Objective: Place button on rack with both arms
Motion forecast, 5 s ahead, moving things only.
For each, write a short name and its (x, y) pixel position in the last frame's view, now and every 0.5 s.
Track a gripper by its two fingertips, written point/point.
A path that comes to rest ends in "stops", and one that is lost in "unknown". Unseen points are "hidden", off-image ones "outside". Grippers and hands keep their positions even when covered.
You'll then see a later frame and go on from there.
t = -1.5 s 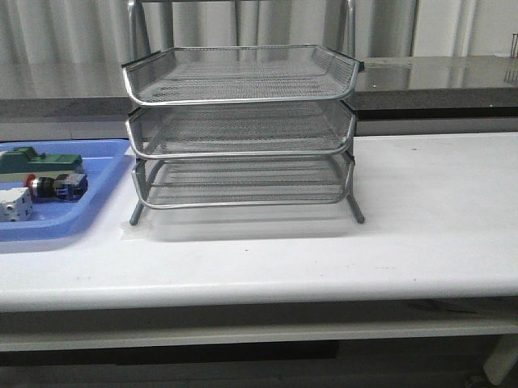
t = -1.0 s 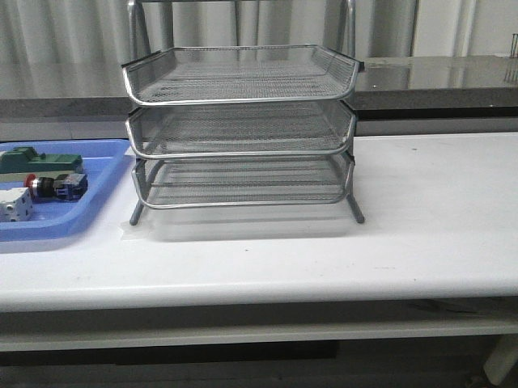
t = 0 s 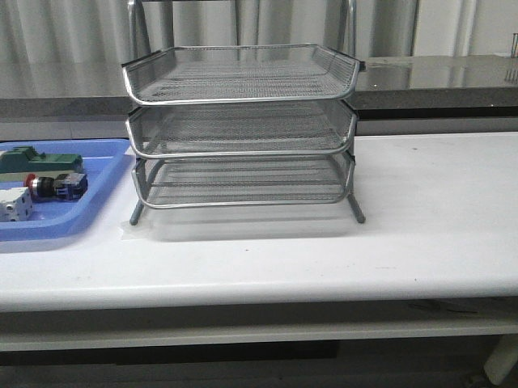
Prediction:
robot's right gripper: outside outside (505, 127)/outside (429, 136)/(468, 165) (356, 128)/(389, 153) (340, 139)/(369, 163) (338, 141)/(368, 165) (324, 125)/(349, 152) (294, 136)/(314, 166) (307, 138)/(324, 162) (314, 140)/(323, 155)

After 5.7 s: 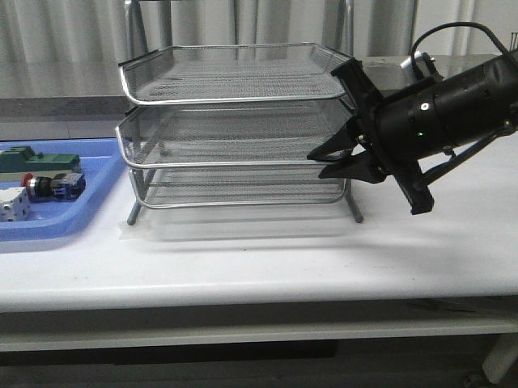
silver mesh tray: (239, 135) (236, 147) (235, 155) (235, 162) stops
robot's right gripper: (314, 162)/(323, 177) (323, 189)/(333, 206) (334, 210)/(346, 228) (336, 193)/(366, 228) (352, 146)/(386, 183) (412, 134)/(456, 162) outside outside outside outside outside

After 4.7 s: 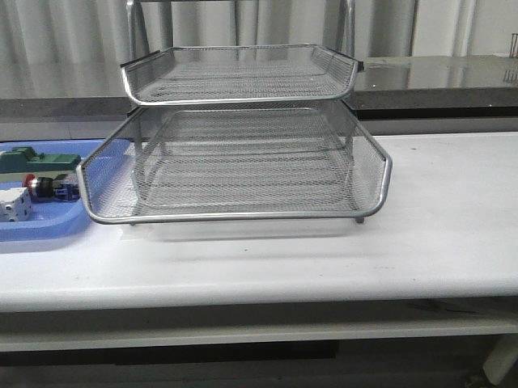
robot's left gripper: outside outside outside outside outside outside outside (6, 82)/(33, 97) (58, 118)/(78, 133) (61, 149)/(78, 166) (67, 165)/(82, 183)

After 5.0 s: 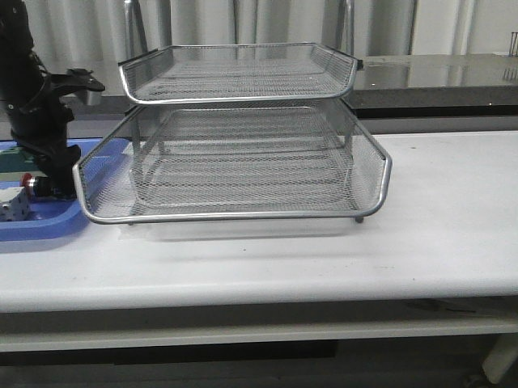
red push button switch: (56, 187) (56, 187) (54, 186) (50, 163) (40, 113) (31, 59) hidden (189, 6) (220, 87) (242, 143) (247, 158)
robot's left gripper: (67, 165)/(82, 183) (70, 175)/(84, 193) (71, 176)/(85, 194) (74, 176)/(83, 187) (62, 109)/(73, 118) outside/(39, 7) outside outside (264, 110)/(277, 119) (269, 123)/(283, 133) (268, 121)/(286, 134)

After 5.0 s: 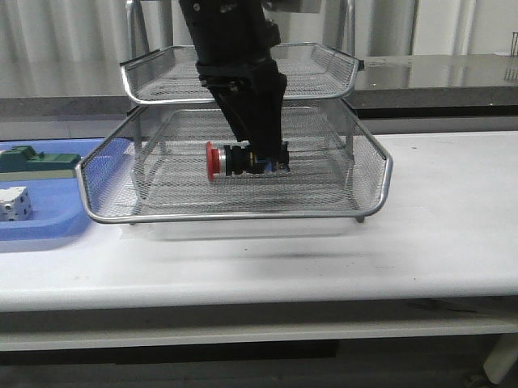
robot's left gripper: (268, 121)/(286, 134) (241, 19)/(265, 24) outside outside outside outside outside outside stops
robot's right gripper: outside outside outside outside outside outside outside outside outside outside (375, 220)/(375, 220)

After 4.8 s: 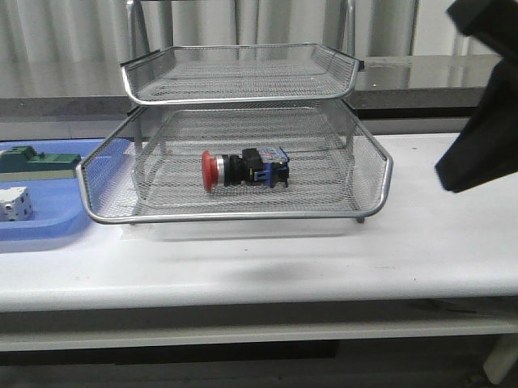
red push button switch: (246, 169) (246, 166) (247, 164) (247, 149) (248, 131) stops
silver mesh tray: (235, 162) (236, 159) (238, 157) (239, 146) (241, 132) stops
robot's right gripper: (450, 172)/(450, 172) (321, 266)/(321, 266) (267, 257)/(267, 257) (251, 205)/(251, 205) (276, 172)/(276, 172) (274, 159)/(274, 159) (354, 137)/(354, 137) outside outside outside outside

